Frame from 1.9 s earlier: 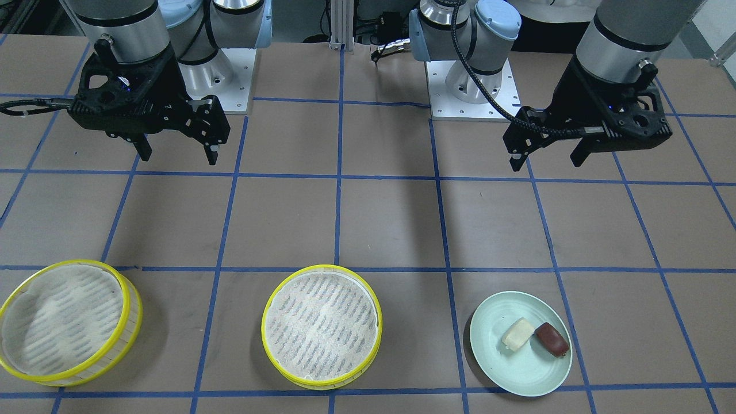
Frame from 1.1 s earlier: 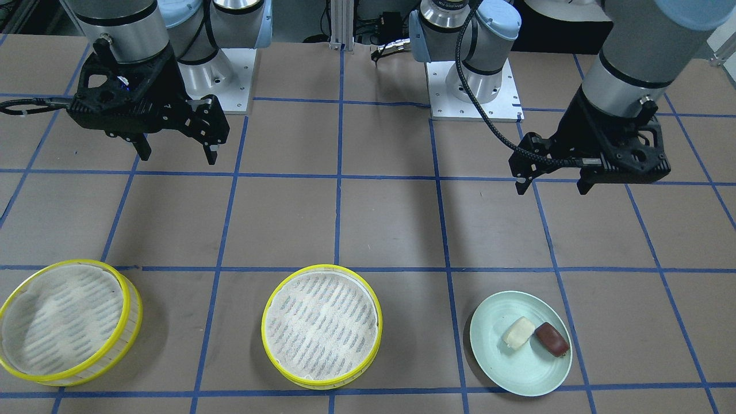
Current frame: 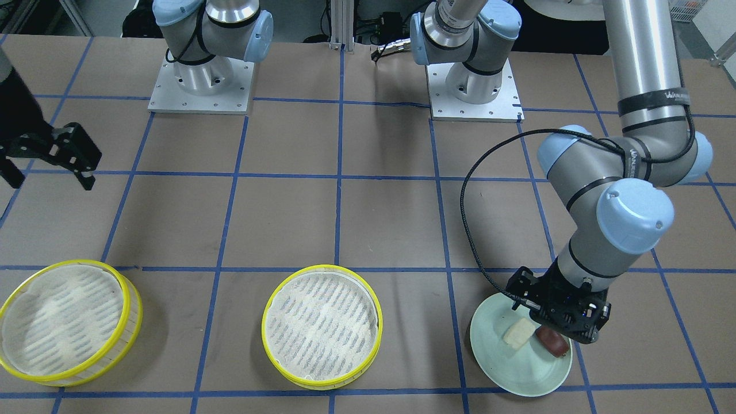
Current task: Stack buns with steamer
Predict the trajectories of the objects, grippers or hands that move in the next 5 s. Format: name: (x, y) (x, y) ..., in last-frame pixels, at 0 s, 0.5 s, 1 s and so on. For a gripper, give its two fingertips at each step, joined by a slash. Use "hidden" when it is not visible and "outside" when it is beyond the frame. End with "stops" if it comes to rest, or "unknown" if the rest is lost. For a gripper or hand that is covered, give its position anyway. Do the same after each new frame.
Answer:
white bun: (517, 335) (517, 335) (518, 341) (463, 342) (393, 339) hidden hidden hidden (339, 321) stops
yellow-rimmed steamer tray: (69, 321) (69, 321) (69, 321) (69, 321) (69, 319) (68, 313) (70, 305) (73, 296) (76, 287) (94, 284) (114, 281)
robot's left gripper: (563, 328)/(515, 307) (544, 346)/(504, 323) (524, 343)/(515, 339) (472, 347)/(466, 346) (365, 330)/(361, 330) (346, 315)/(336, 316) (363, 310)/(323, 314) (368, 313)/(326, 317) (443, 326)/(396, 330) (568, 327)/(517, 328) (622, 323)/(572, 326)
robot's right gripper: (90, 187)/(24, 185) (13, 237)/outside (4, 293)/outside (25, 316)/outside (27, 317)/outside (10, 320)/(5, 321) outside outside (14, 290)/(8, 290) (39, 281)/(34, 281) (63, 275)/(58, 275)

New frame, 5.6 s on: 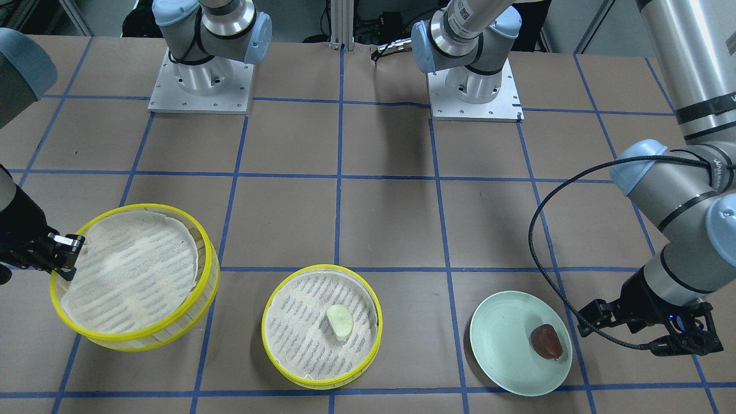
brown bun: (546, 342) (546, 342) (546, 342) (551, 346) (550, 347) (550, 348) (545, 346) (535, 341) (508, 338) (482, 334) (456, 330)
yellow-rimmed steamer tray: (136, 277) (161, 274) (184, 271) (192, 268) (230, 274) (270, 280) (300, 293) (314, 314) stops
robot's left gripper: (627, 329)/(581, 332) (606, 340)/(566, 348) (577, 343)/(540, 353) (562, 343)/(528, 352) (545, 345)/(532, 348) (547, 346)/(540, 348) (534, 343)/(529, 344) (529, 340)/(524, 341) (494, 334)/(489, 335) (468, 330)/(463, 332) (449, 330)/(444, 331)
robot's right gripper: (71, 274)/(66, 274) (94, 269)/(88, 269) (121, 265)/(116, 265) (134, 260)/(128, 260) (163, 253)/(158, 253) (224, 263)/(219, 263) (242, 292)/(237, 291) (257, 297)/(252, 296) (266, 299)/(261, 298) (272, 297)/(268, 296) (264, 298)/(260, 297)

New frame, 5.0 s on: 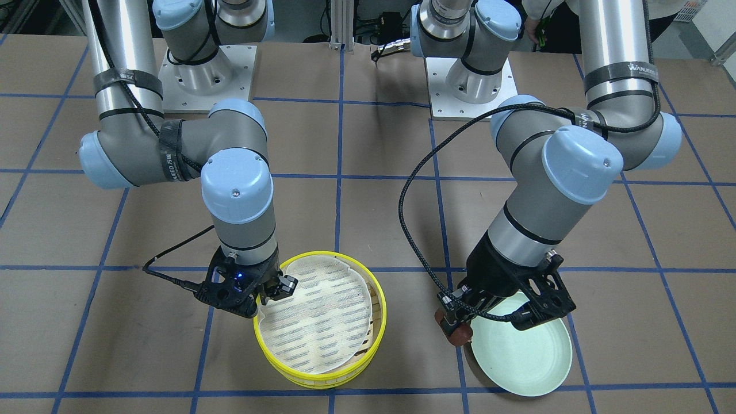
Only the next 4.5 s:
brown bun: (455, 330) (446, 328) (409, 322) (367, 321) (321, 342) (313, 346) stops
robot's left gripper: (449, 330)/(444, 331) (442, 330)/(437, 331) (406, 322)/(401, 323) (356, 316)/(352, 317) (349, 303)/(319, 315) (408, 309)/(361, 315) (525, 274)/(471, 277) (568, 199)/(511, 202) (567, 181)/(511, 184) (567, 181)/(511, 184)
robot's right gripper: (264, 298)/(260, 297) (263, 297)/(259, 296) (271, 297)/(250, 290) (253, 260)/(201, 252) (223, 186)/(163, 185) (219, 170)/(158, 170) (219, 167)/(158, 167) (219, 160)/(158, 159) stops

